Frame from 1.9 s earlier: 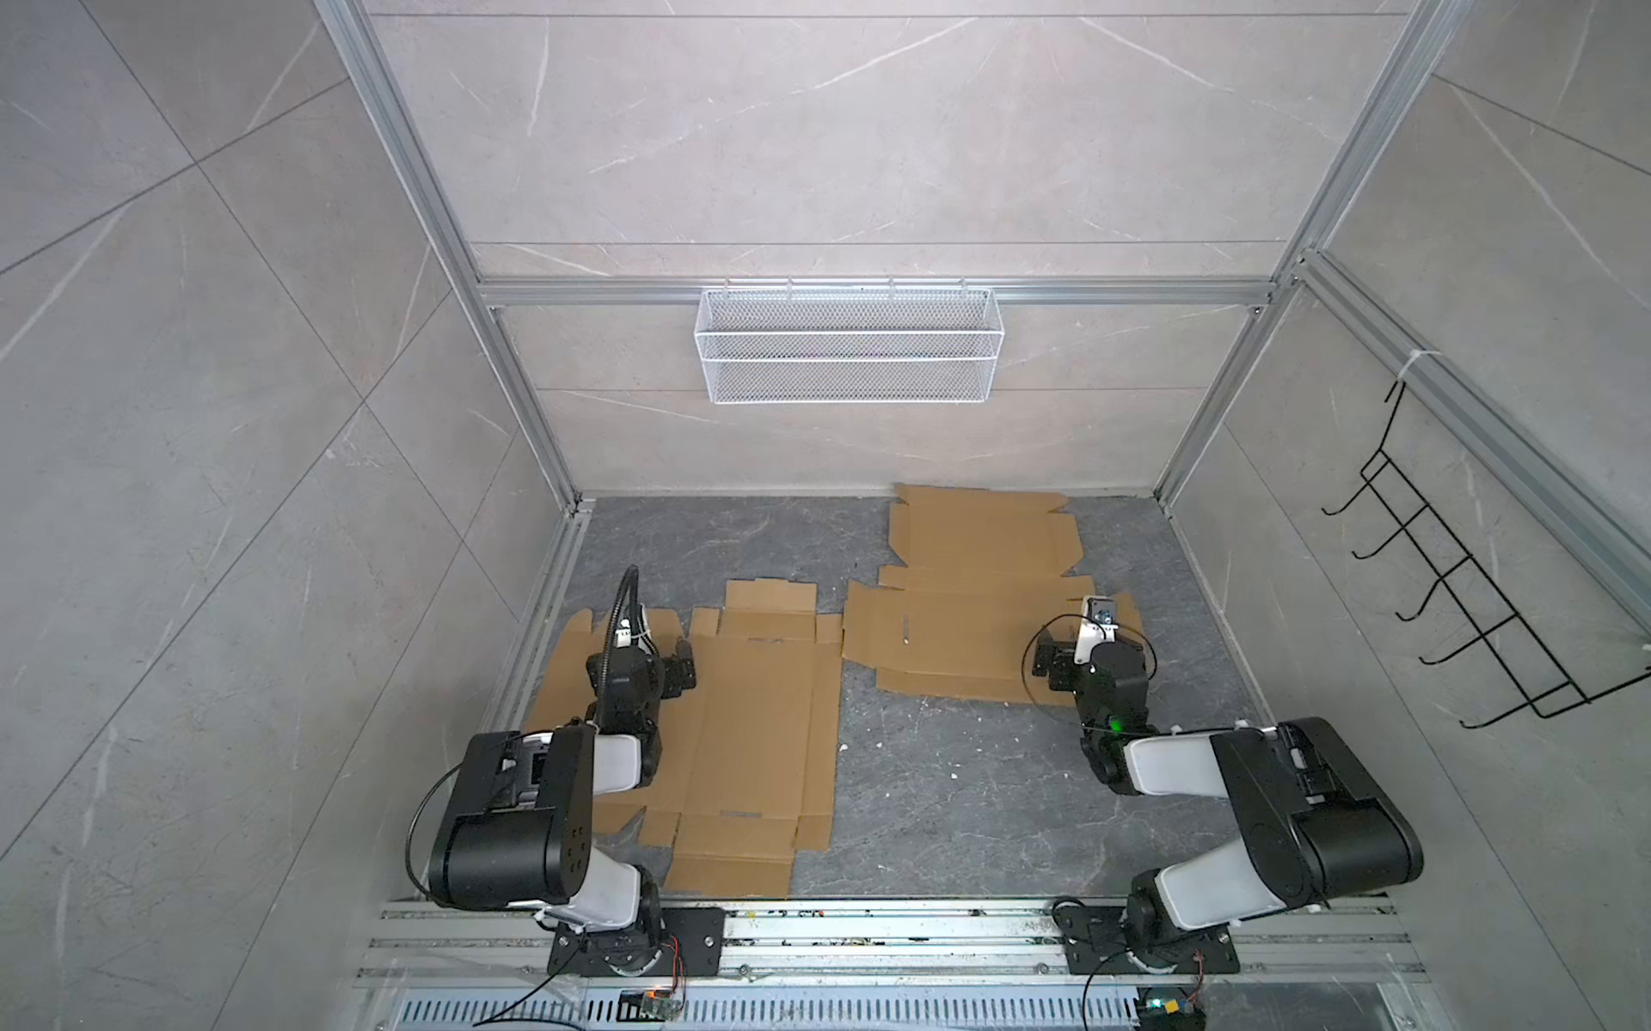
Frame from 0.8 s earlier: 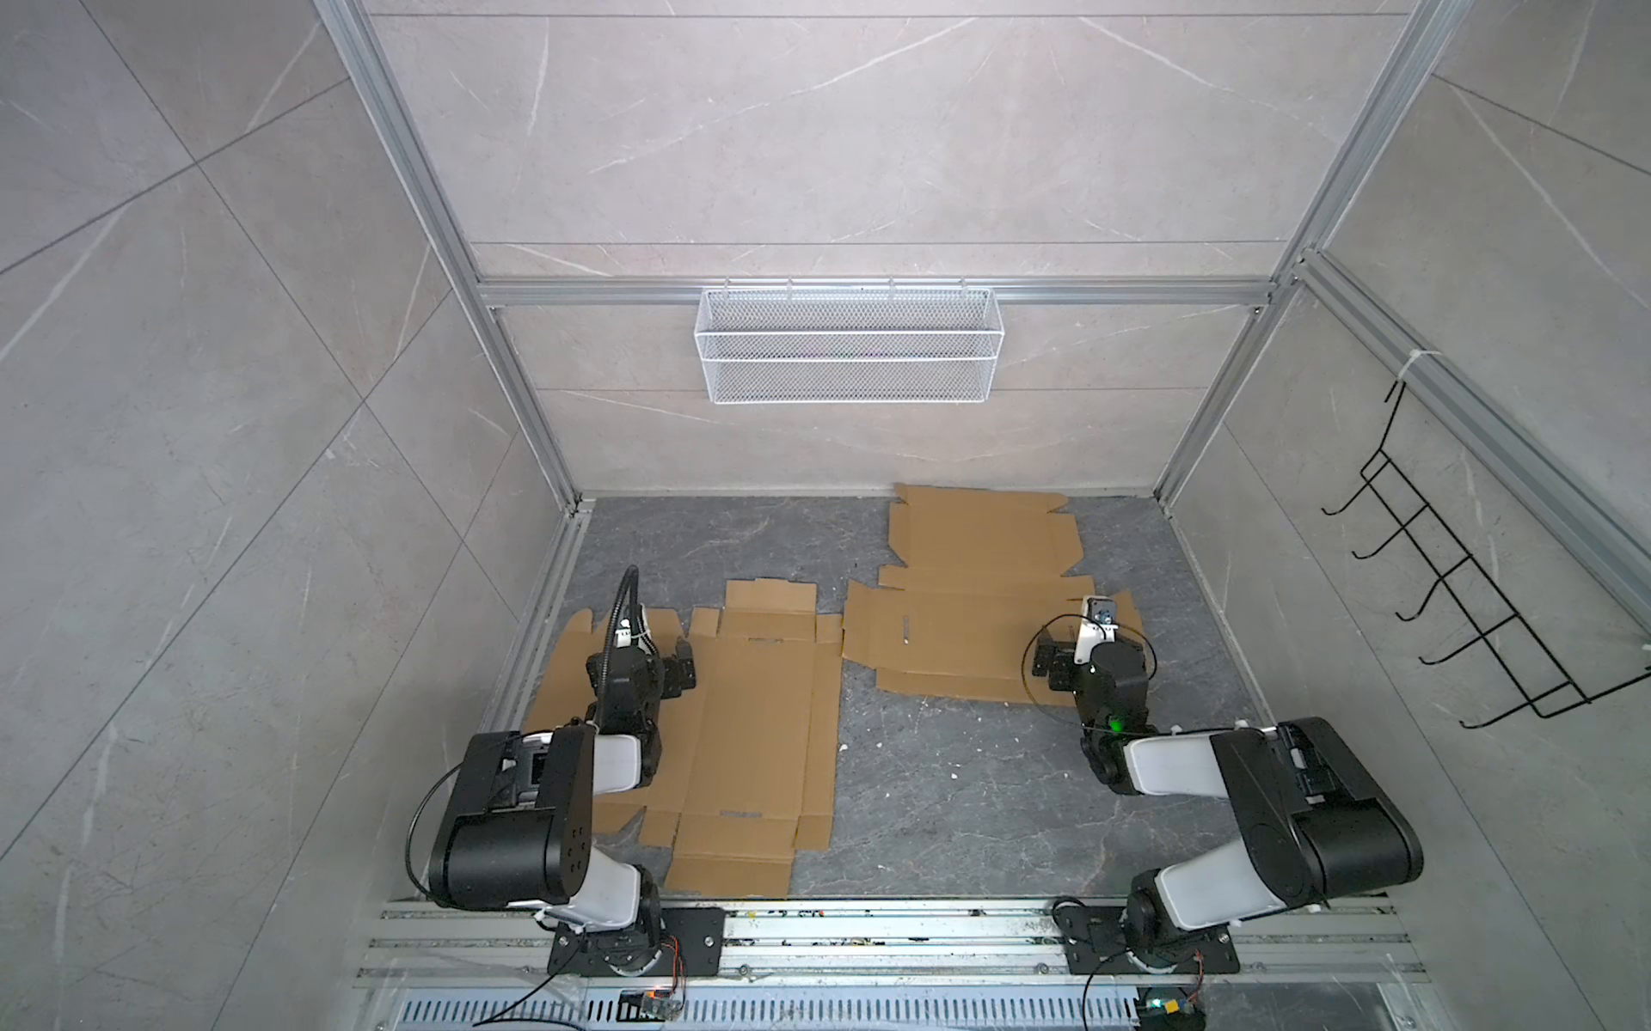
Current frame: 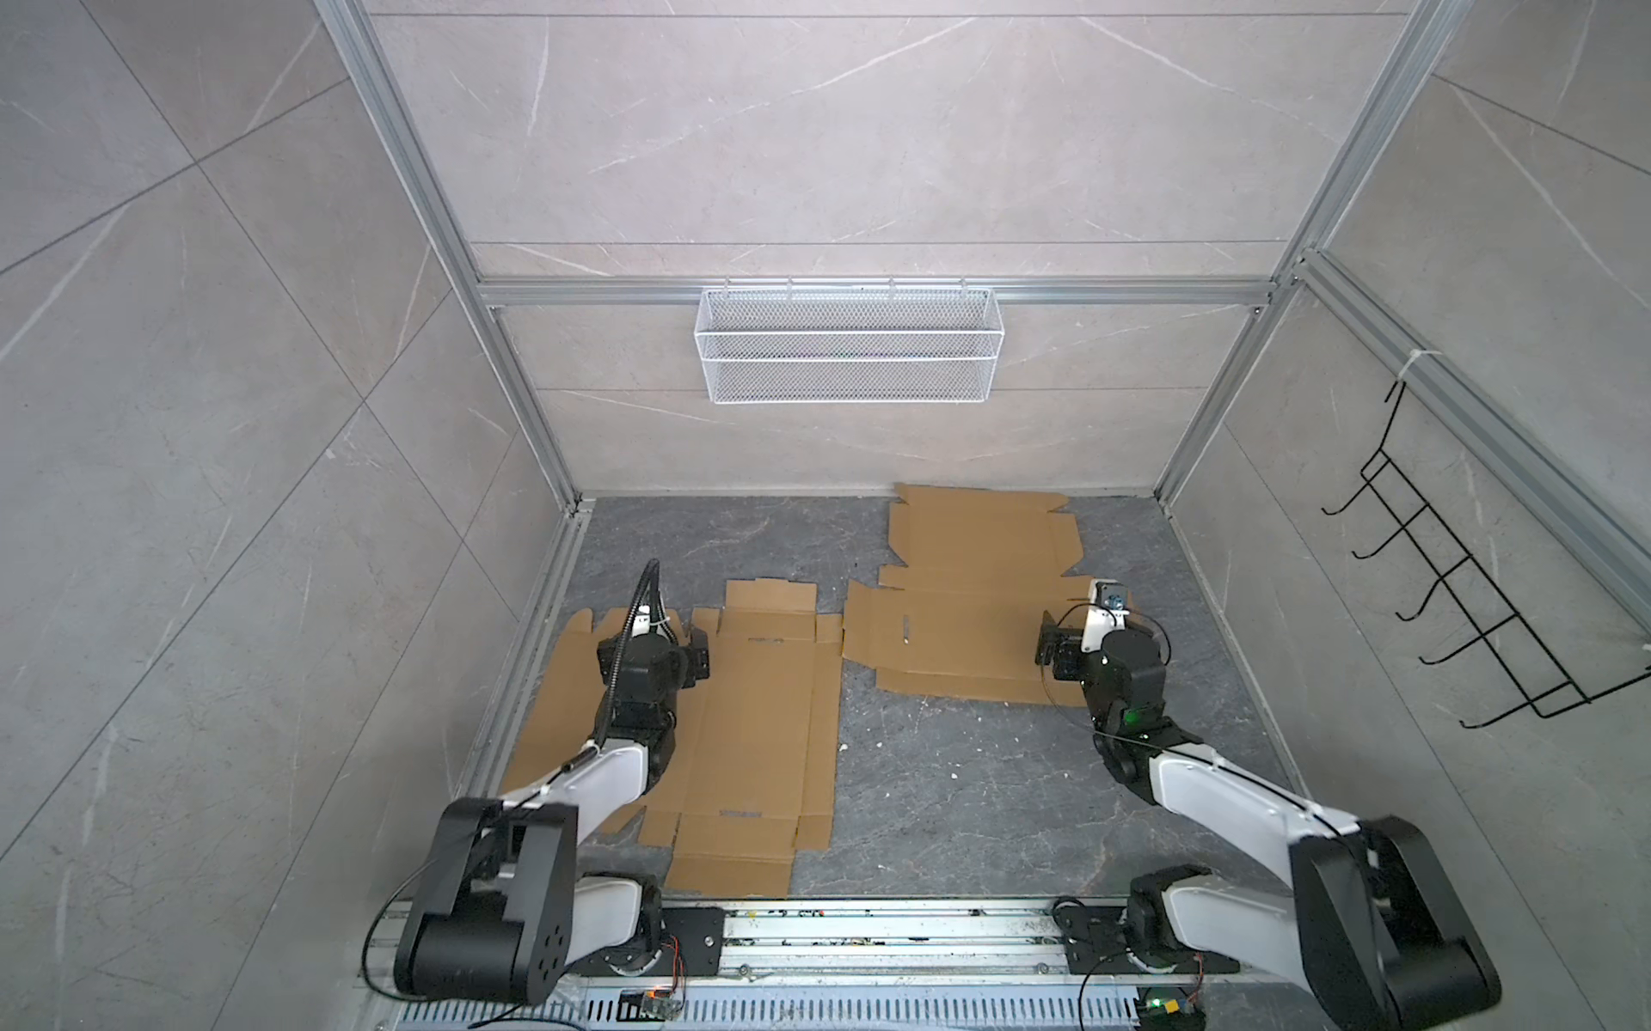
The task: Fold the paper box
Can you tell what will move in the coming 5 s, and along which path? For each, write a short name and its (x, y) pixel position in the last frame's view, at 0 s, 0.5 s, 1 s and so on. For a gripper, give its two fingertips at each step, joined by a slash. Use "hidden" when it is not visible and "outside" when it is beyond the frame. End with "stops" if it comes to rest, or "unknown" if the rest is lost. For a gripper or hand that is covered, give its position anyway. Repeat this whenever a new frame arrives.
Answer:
brown cardboard box blank: (985, 601) (985, 601) (985, 601) (985, 601) (985, 599) (980, 598) (961, 606) (940, 623) (933, 620) (926, 593) (905, 577)
left gripper: (642, 650)/(673, 650) (691, 608)/(709, 626) (808, 616)/(813, 639) (846, 605)/(851, 624) (871, 607)/(875, 623) (876, 612)/(878, 628) (864, 604)/(866, 619) (824, 577)/(825, 590) (801, 584)/(800, 598) (798, 622)/(796, 637) (783, 642)/(780, 658)
right gripper: (1068, 647)/(1099, 642) (1047, 650)/(1063, 626) (1016, 709)/(1035, 688) (1016, 692)/(1027, 677) (1018, 689)/(1026, 677) (1015, 694)/(1022, 683) (1011, 699)/(1018, 688) (1017, 701)/(1020, 693) (1022, 685)/(1025, 677) (1024, 636)/(1026, 628) (1008, 599)/(1011, 591)

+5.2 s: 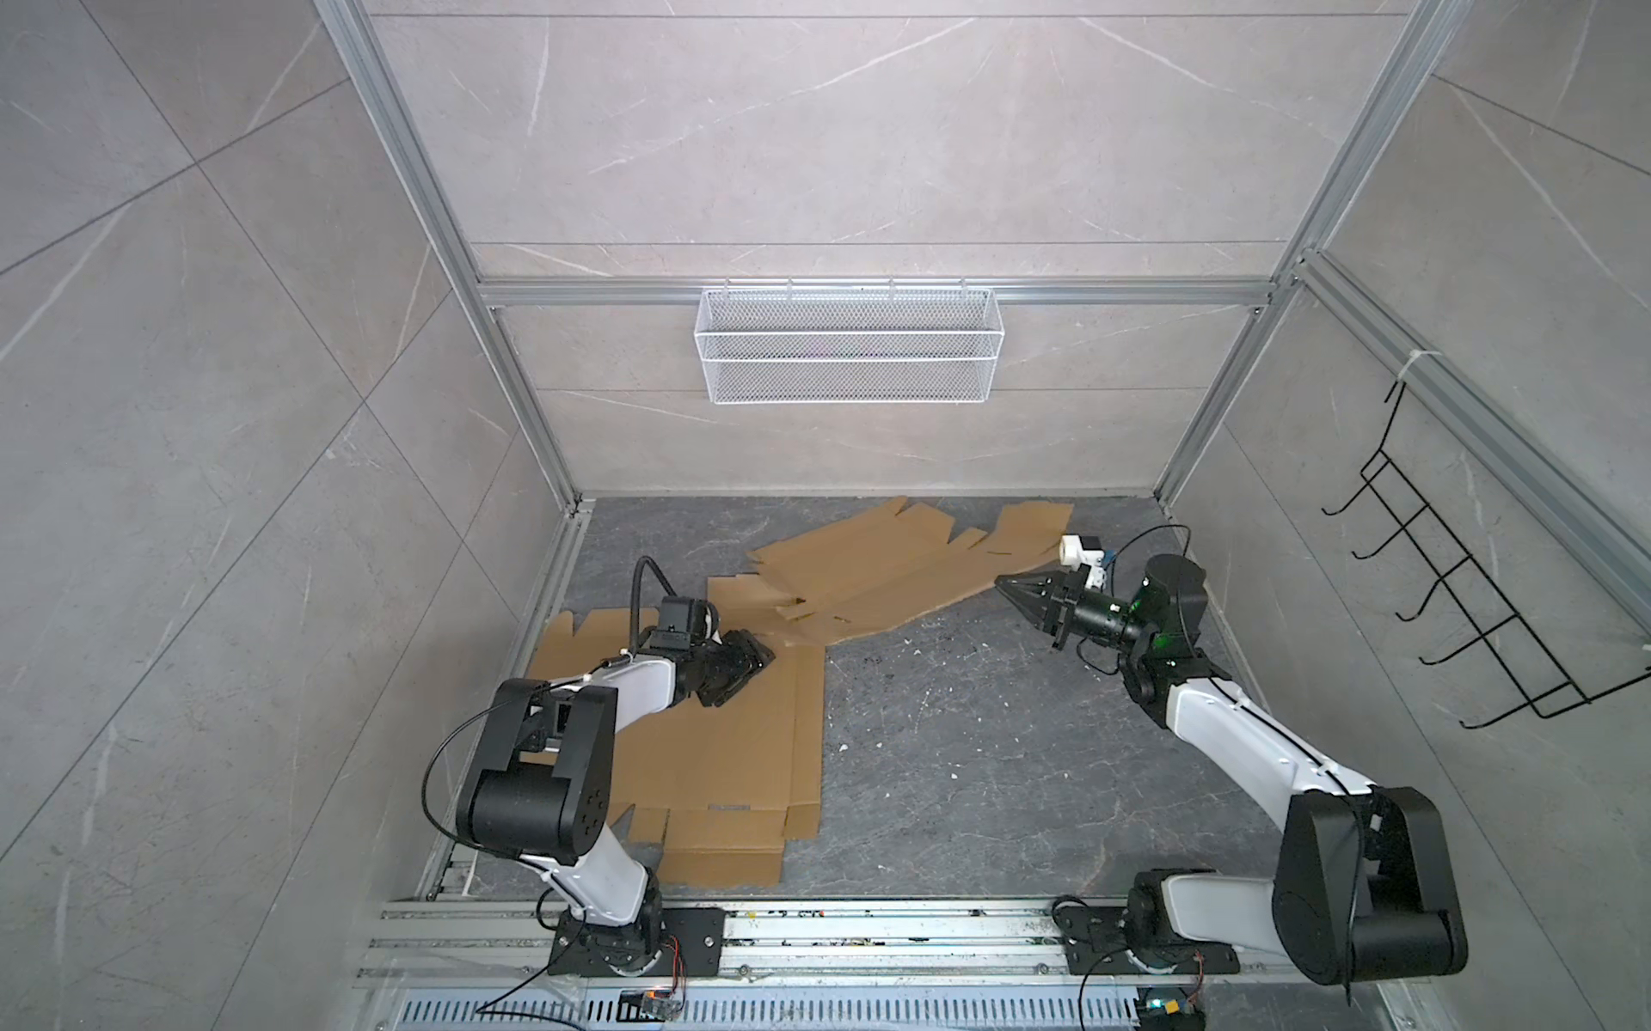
brown cardboard box blank: (890, 572) (875, 635) (868, 648) (867, 650) (857, 648) (873, 665) (914, 686) (929, 686) (927, 686) (938, 680) (945, 680)
left gripper: (771, 647)/(769, 662) (740, 627)/(736, 646) (738, 551)/(740, 574) (756, 557)/(758, 575) (768, 578)/(770, 593) (782, 552)/(783, 568) (838, 597)/(838, 614) (884, 675)/(884, 689) (891, 684)/(891, 697) (912, 700)/(911, 713) (869, 656)/(866, 673)
right gripper: (996, 585)/(998, 577) (994, 656)/(998, 647) (1007, 662)/(1014, 647) (973, 693)/(980, 680) (973, 665)/(979, 655) (992, 639)/(996, 629) (1010, 632)/(1011, 621) (1004, 628)/(1001, 615) (995, 635)/(992, 622) (977, 628)/(973, 615) (959, 618)/(958, 606)

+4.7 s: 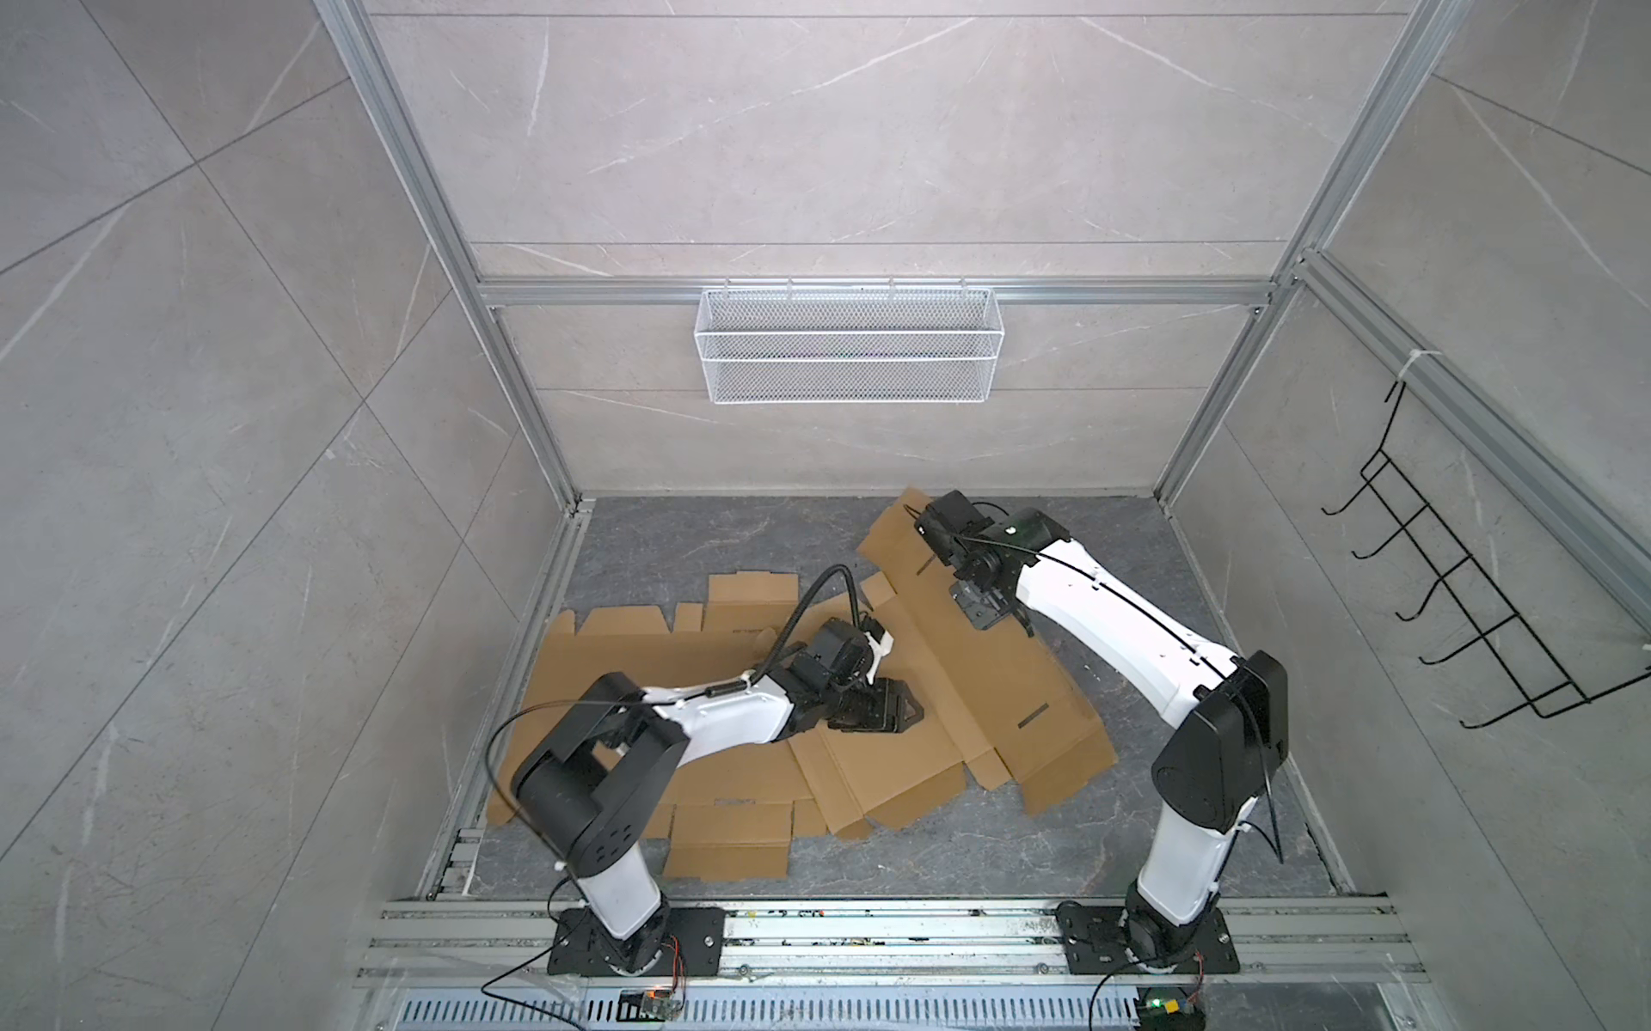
brown cardboard box blank: (947, 675) (943, 682) (941, 690) (935, 707) (932, 704) (942, 655) (942, 686) (943, 717) (944, 747) stops
left gripper: (921, 706)/(918, 719) (844, 631)/(839, 650) (822, 561)/(818, 584) (871, 538)/(869, 557) (886, 547)/(884, 562) (877, 523)/(875, 536) (881, 551)/(879, 564) (886, 578)/(883, 593) (890, 606)/(887, 621) (844, 619)/(842, 634) (808, 627)/(806, 642)
right gripper: (970, 621)/(965, 608) (954, 616)/(955, 605) (950, 613)/(957, 604) (966, 617)/(974, 609) (982, 611)/(989, 603) (998, 585)/(1006, 577) (993, 606)/(1001, 598) (988, 626)/(996, 619) (983, 647)/(991, 639) stops

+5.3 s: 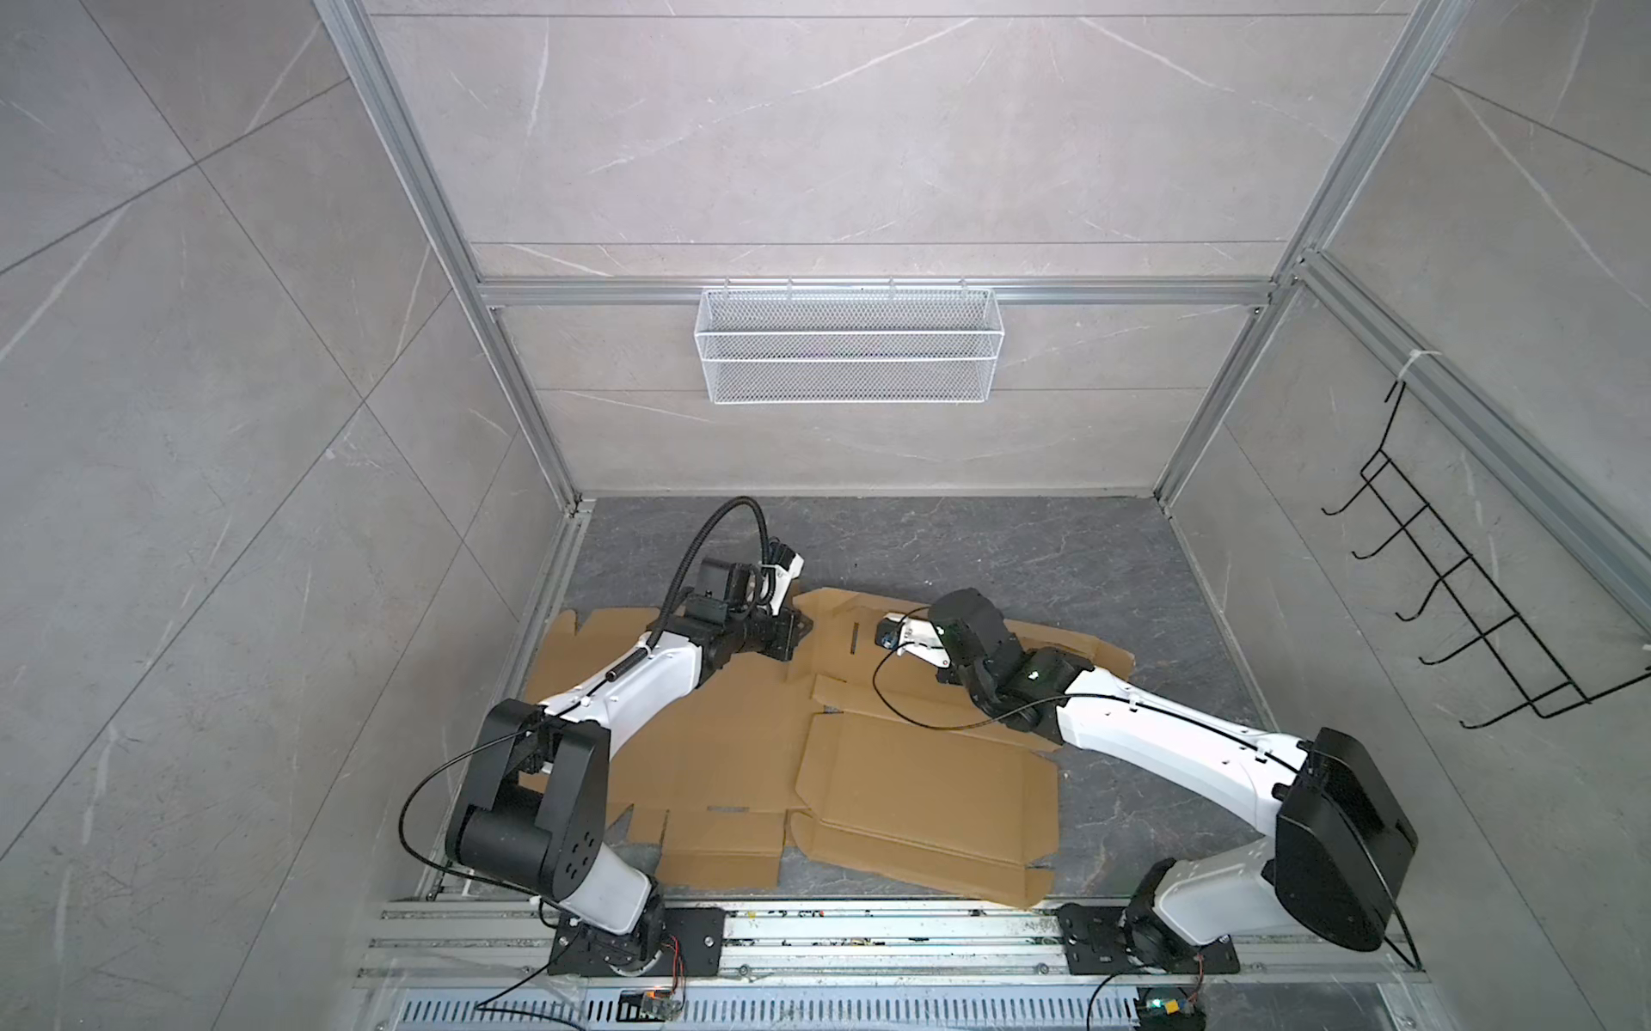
brown cardboard box blank: (942, 742) (959, 732) (981, 729) (1000, 738) (1003, 729) (1001, 711) (1016, 713) (1036, 722) (1035, 716) (1013, 689) (1009, 701)
left gripper: (810, 621)/(808, 634) (825, 615)/(822, 628) (840, 624)/(838, 637) (860, 644)/(856, 660) (868, 638)/(865, 656) (874, 613)/(874, 631) (891, 607)/(891, 622) (905, 621)/(905, 637) (902, 616)/(902, 631) (888, 588)/(888, 604) (887, 598)/(887, 613)
right gripper: (980, 644)/(988, 637) (991, 625)/(999, 617) (1010, 617)/(1017, 609) (1022, 623)/(1030, 615) (1024, 618)/(1032, 611) (1024, 605)/(1032, 600) (1031, 605)/(1039, 600) (1042, 612)/(1050, 607) (1046, 612)/(1054, 607) (1013, 590)/(1023, 589) (1014, 608)/(1024, 608)

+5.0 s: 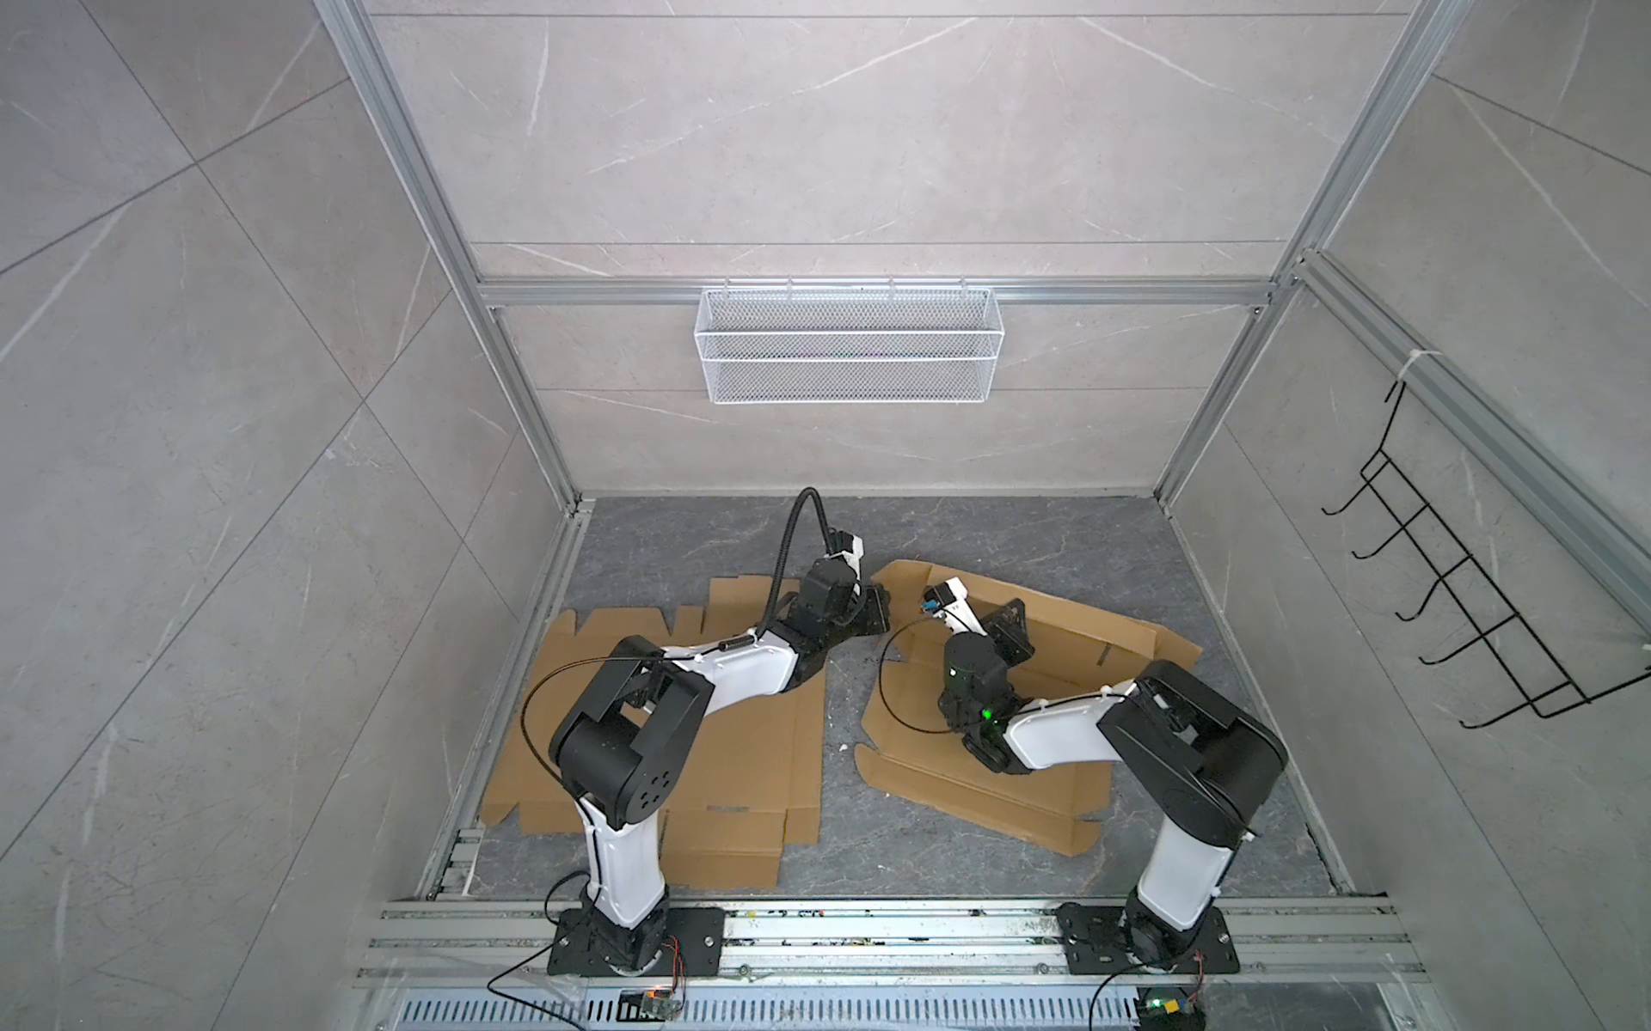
brown cardboard box blank: (1009, 701) (1009, 729) (1011, 742) (1022, 747) (1022, 750) (1018, 752) stops
left gripper: (887, 598)/(887, 613) (900, 606)/(900, 621) (918, 624)/(918, 639) (921, 650)/(921, 665) (913, 657)/(913, 673) (897, 667)/(895, 684) (870, 624)/(864, 645) (864, 598)/(855, 617) (903, 655)/(890, 670) (913, 673)/(900, 688) (924, 662)/(916, 678)
right gripper: (1014, 608)/(1024, 608) (1027, 624)/(1037, 624) (1032, 631)/(1042, 631) (1037, 637)/(1047, 637) (1040, 639)/(1050, 639) (1032, 643)/(1043, 643) stops

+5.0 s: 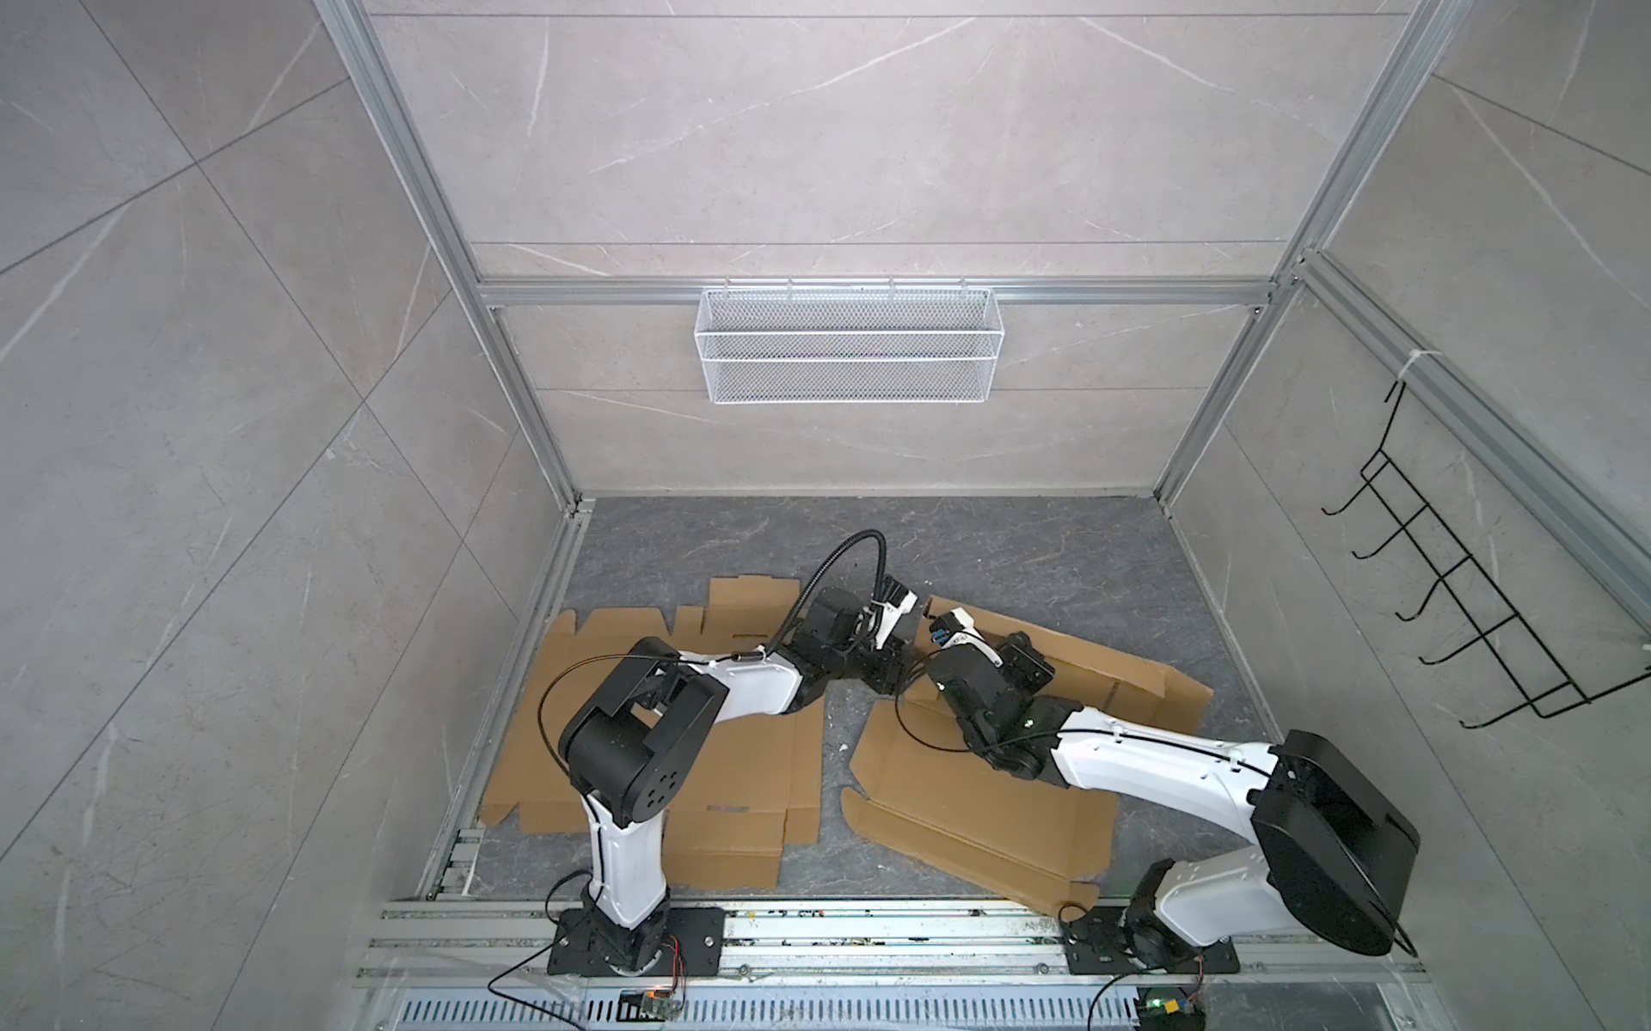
brown cardboard box blank: (1009, 747) (1005, 744) (996, 741) (987, 738) (983, 740) (983, 740) (981, 740) (978, 740) (968, 738) (958, 724) (952, 683)
left gripper: (924, 662)/(916, 678) (920, 656)/(912, 672) (918, 649)/(911, 664) (913, 648)/(907, 663) (906, 652)/(900, 667) (903, 655)/(898, 670) (901, 652)/(896, 668) (898, 648)/(893, 663) (900, 637)/(895, 653) (895, 630)/(892, 645) (872, 613)/(877, 629)
right gripper: (1022, 642)/(1032, 644) (1018, 641)/(1028, 644) (1014, 638)/(1024, 641) (1009, 636)/(1021, 639) (984, 628)/(996, 620) (944, 618)/(951, 596) (927, 614)/(931, 595) (924, 616)/(927, 600) (923, 616)/(925, 601) (945, 610)/(947, 594) (1040, 588)/(1042, 567)

